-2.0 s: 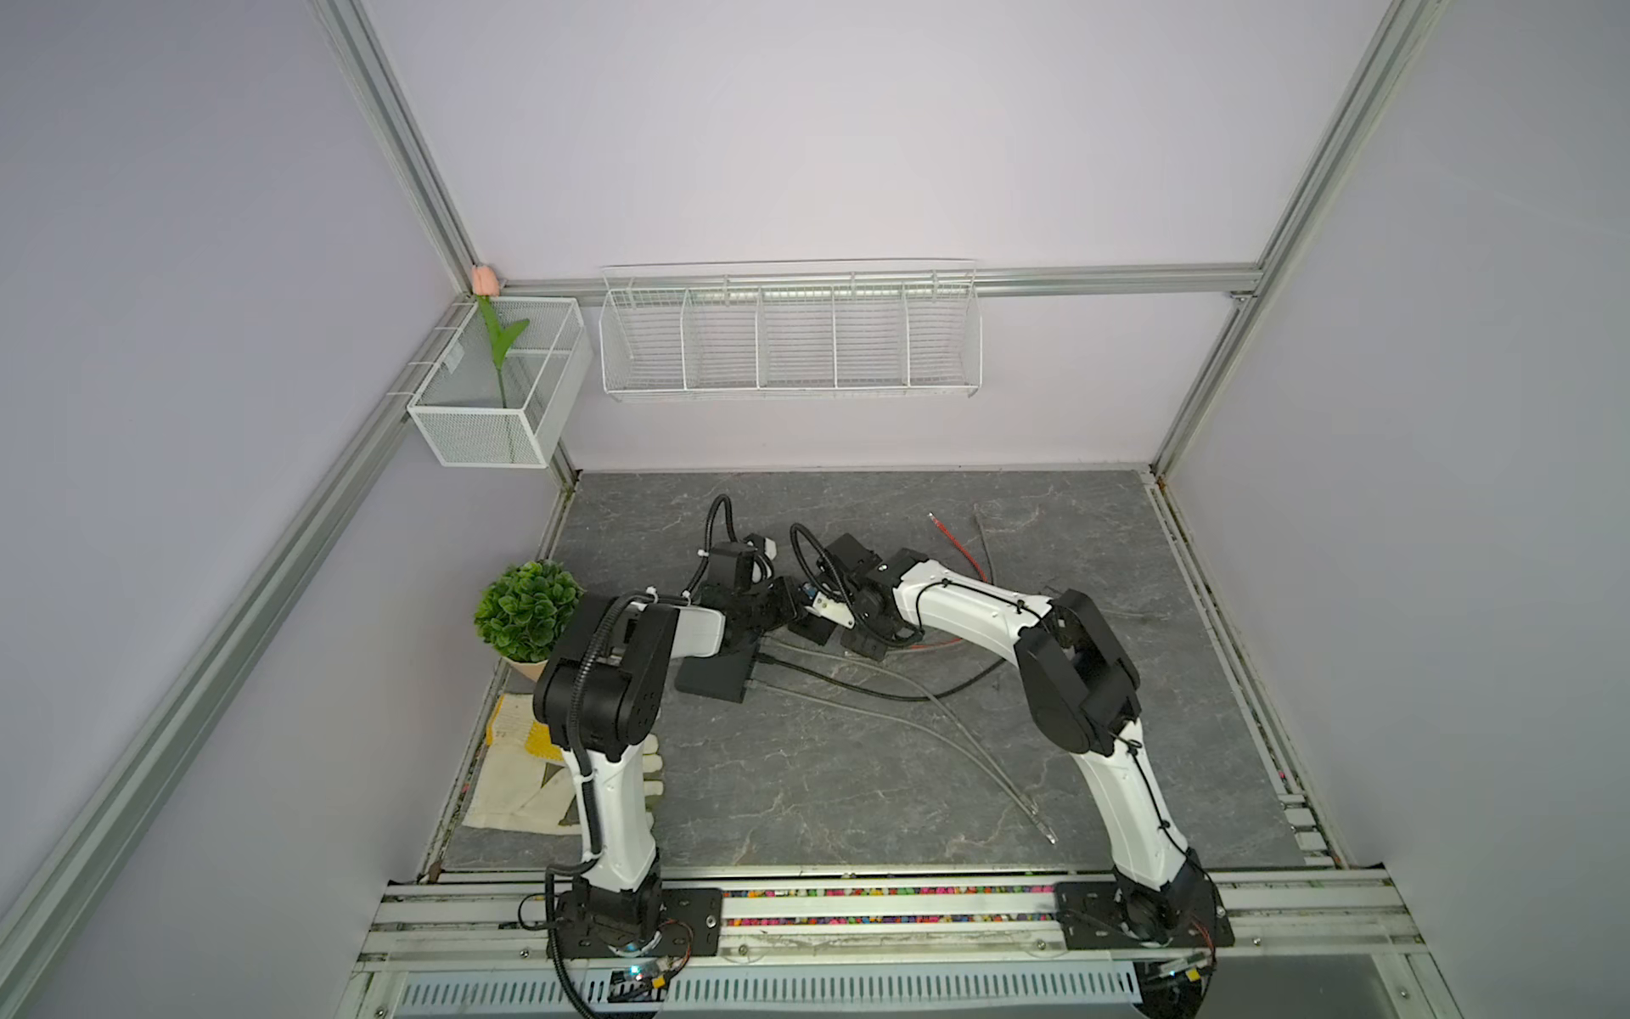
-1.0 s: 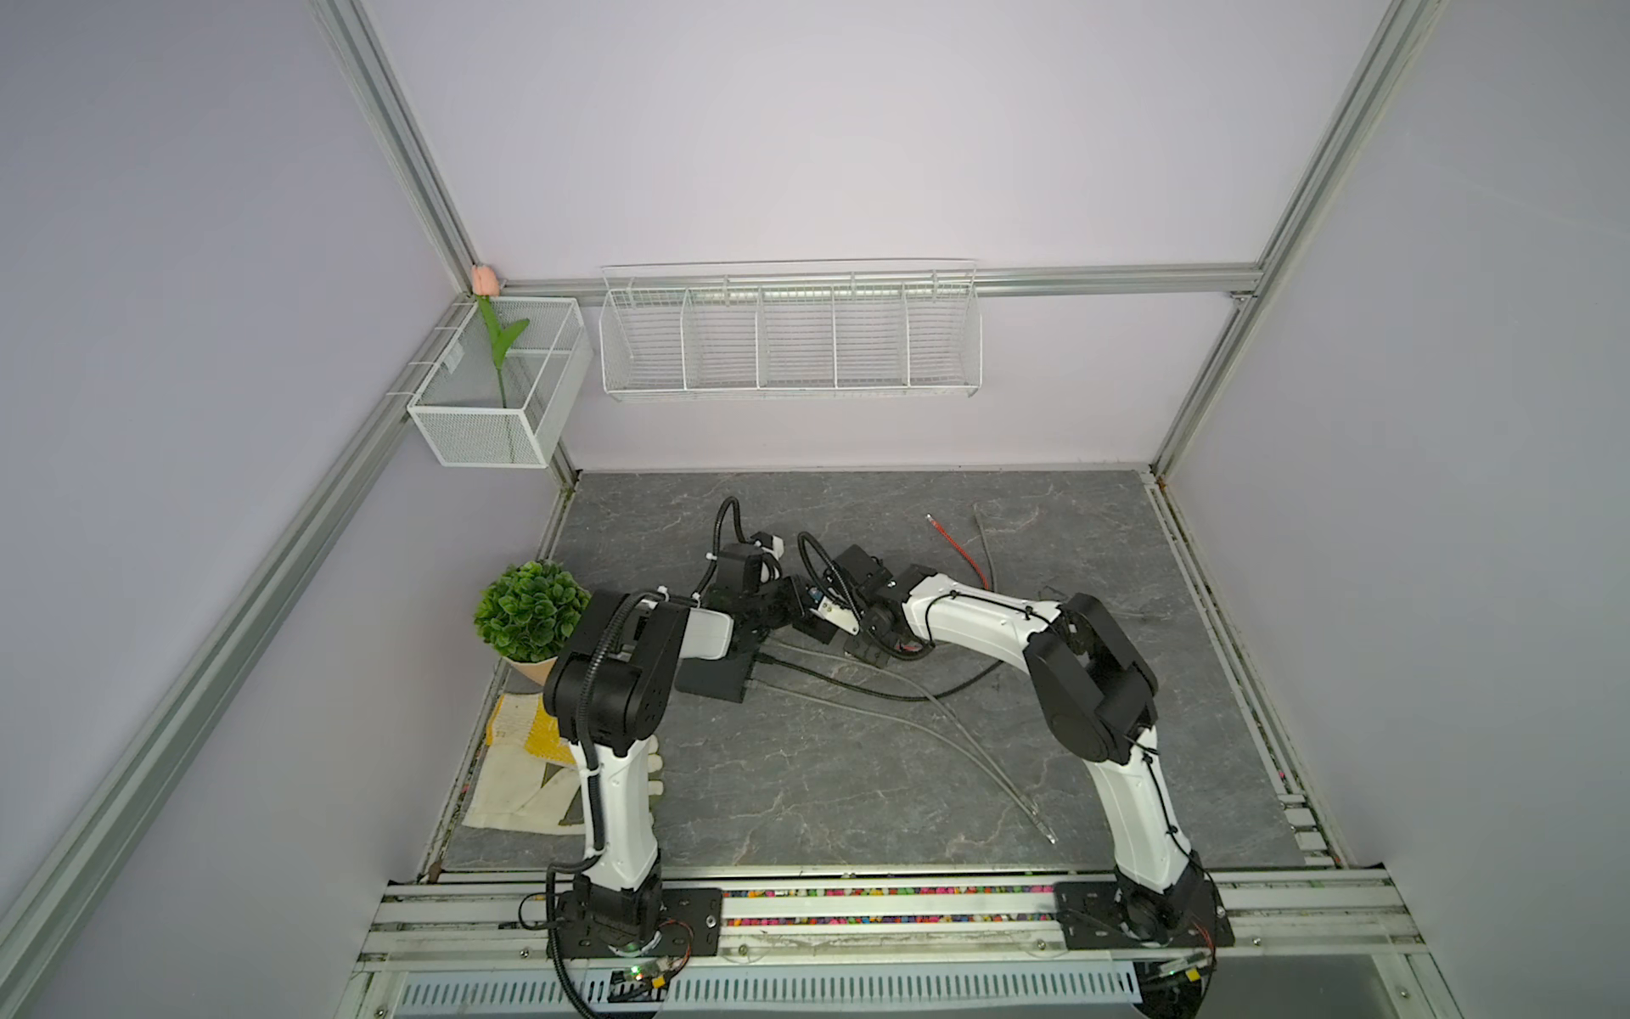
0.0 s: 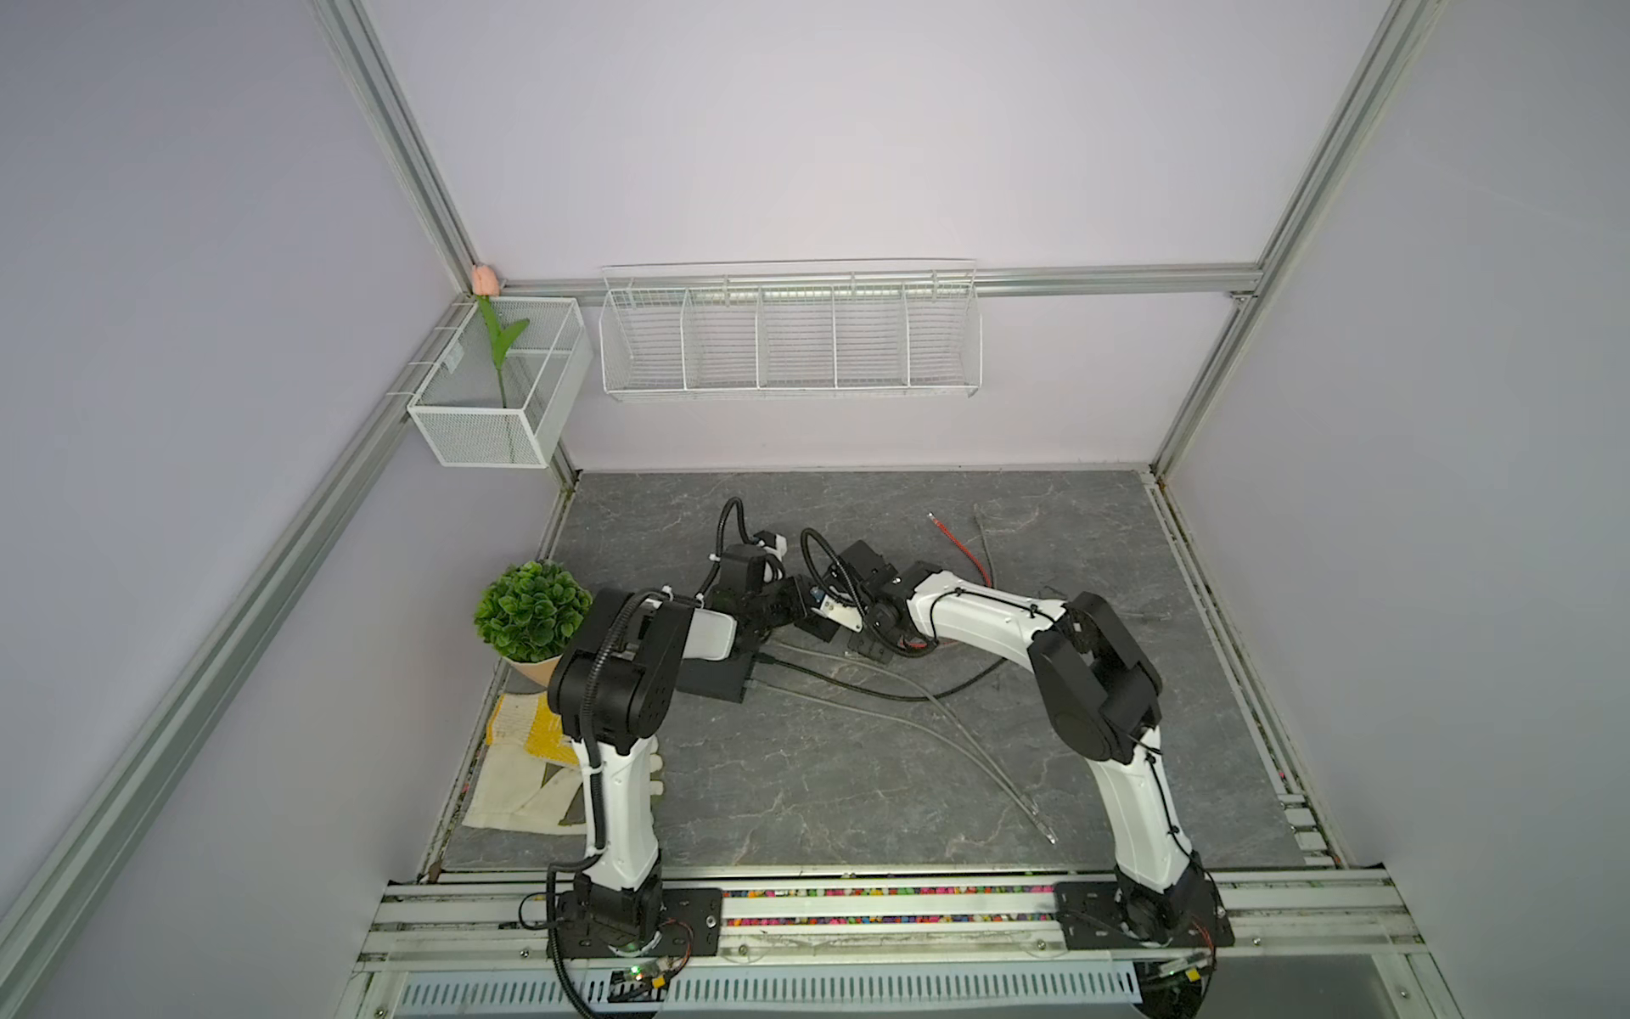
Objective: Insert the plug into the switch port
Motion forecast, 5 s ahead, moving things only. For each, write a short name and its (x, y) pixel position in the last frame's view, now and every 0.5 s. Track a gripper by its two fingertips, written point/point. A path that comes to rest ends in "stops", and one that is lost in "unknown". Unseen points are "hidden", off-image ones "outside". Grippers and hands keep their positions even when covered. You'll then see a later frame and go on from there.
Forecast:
left gripper: (810, 614)/(810, 594) (812, 611)/(812, 591) (812, 611)/(812, 591) (812, 611)/(812, 591) (812, 611)/(812, 591) (812, 611)/(812, 591) (812, 611)/(812, 590) (810, 609)/(810, 589) (812, 615)/(810, 593) (796, 598)/(794, 579) (804, 575)/(800, 557)
right gripper: (846, 650)/(851, 645) (846, 647)/(851, 642) (846, 647)/(851, 642) (844, 646)/(850, 641) (843, 645)/(848, 640) (840, 643)/(845, 638) (839, 636)/(844, 631) (840, 626)/(845, 621) (843, 620)/(848, 615) (847, 580)/(856, 575) (852, 593)/(858, 588)

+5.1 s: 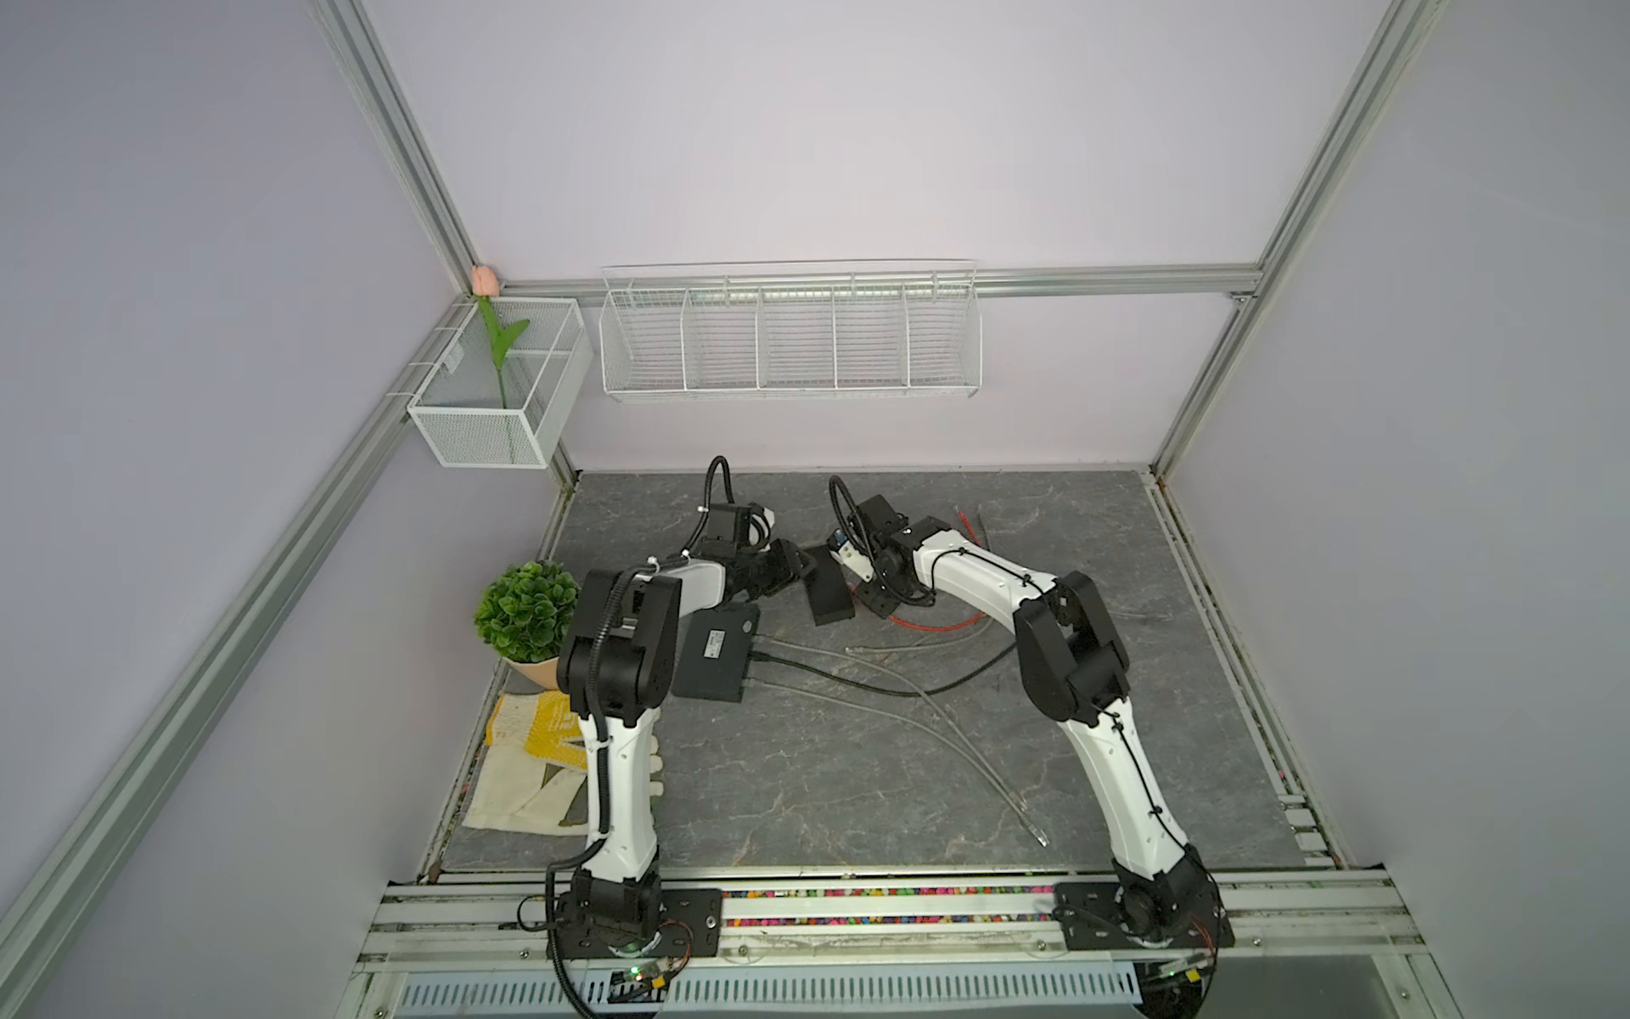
red ethernet cable: (950, 604) (946, 631) (948, 642) (953, 642) (970, 623) (961, 614) (950, 620) stops
left gripper: (807, 571)/(802, 553) (806, 556)/(800, 544) (800, 558)/(796, 548) (792, 571)/(790, 560) (809, 571)/(807, 558) (842, 565)/(837, 552) (858, 557)/(853, 548) (867, 557)/(862, 550) stops
right gripper: (853, 599)/(858, 594) (859, 590)/(866, 584) (854, 598)/(862, 593) (843, 619)/(851, 614) (868, 619)/(876, 614) (899, 609)/(904, 601) stops

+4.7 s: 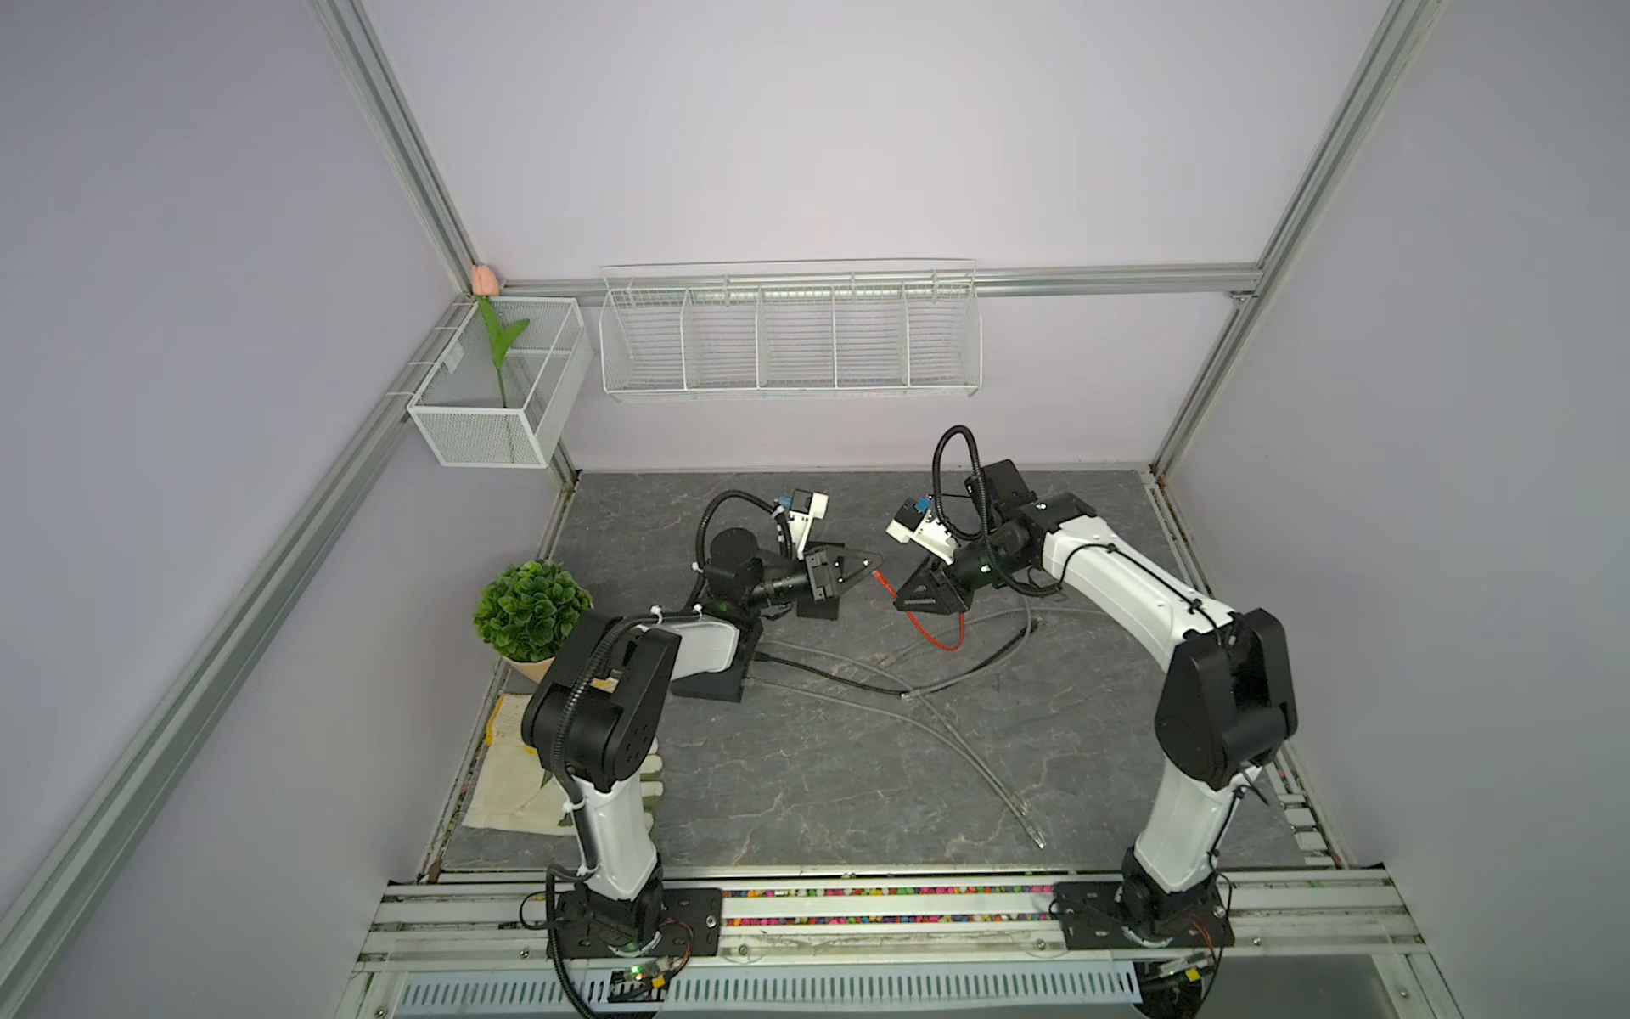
red ethernet cable: (942, 627) (944, 625) (950, 616) (974, 612) (999, 607) (997, 611) (980, 609) (969, 605) stops
left gripper: (871, 566)/(866, 558) (869, 566)/(864, 558) (858, 555)/(853, 548) (839, 544)/(834, 535) (819, 532)/(814, 522) (838, 552)/(834, 540) (831, 561)/(827, 550) stops

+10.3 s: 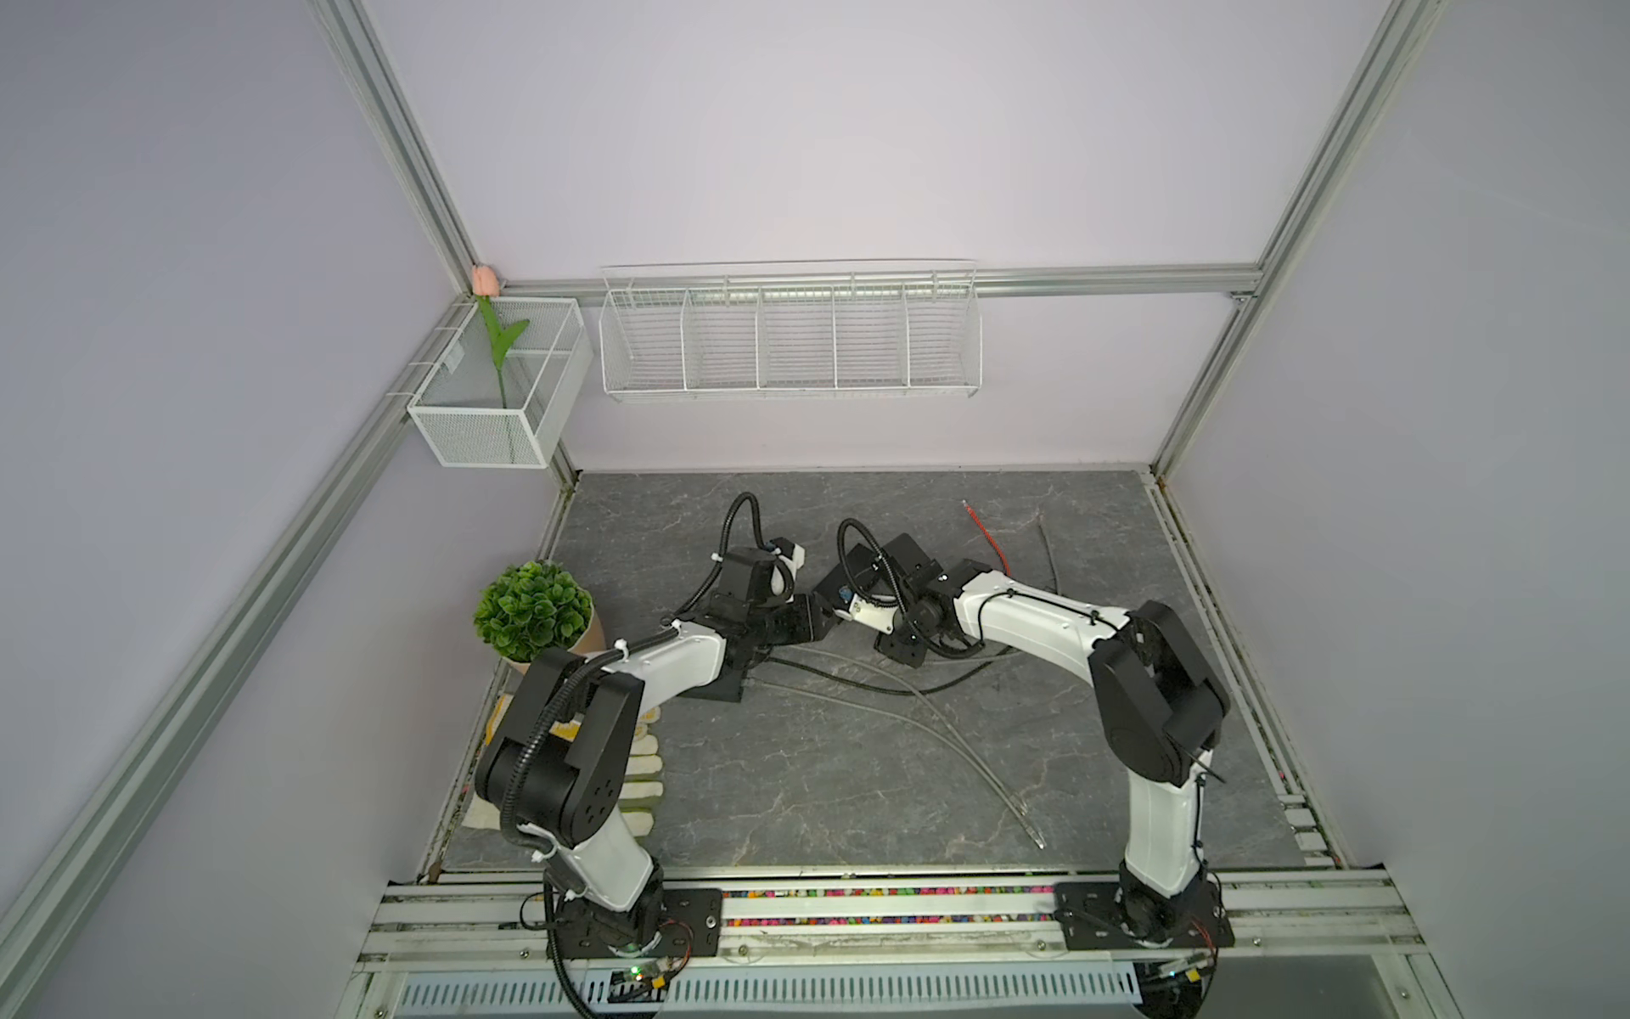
left gripper: (833, 629)/(828, 606) (833, 629)/(828, 606) (835, 629)/(830, 606) (835, 629)/(830, 606) (835, 629)/(830, 606) (825, 617)/(822, 598) (814, 575)/(809, 564) (833, 557)/(828, 547) (844, 565)/(840, 551) stops
right gripper: (874, 650)/(881, 642) (889, 650)/(894, 639) (904, 650)/(909, 640) (902, 652)/(907, 642) (900, 654)/(905, 644) (901, 641)/(908, 633) (910, 577)/(918, 569) (903, 578)/(910, 571) (894, 590)/(900, 584) (887, 596)/(892, 591) (884, 597)/(889, 592)

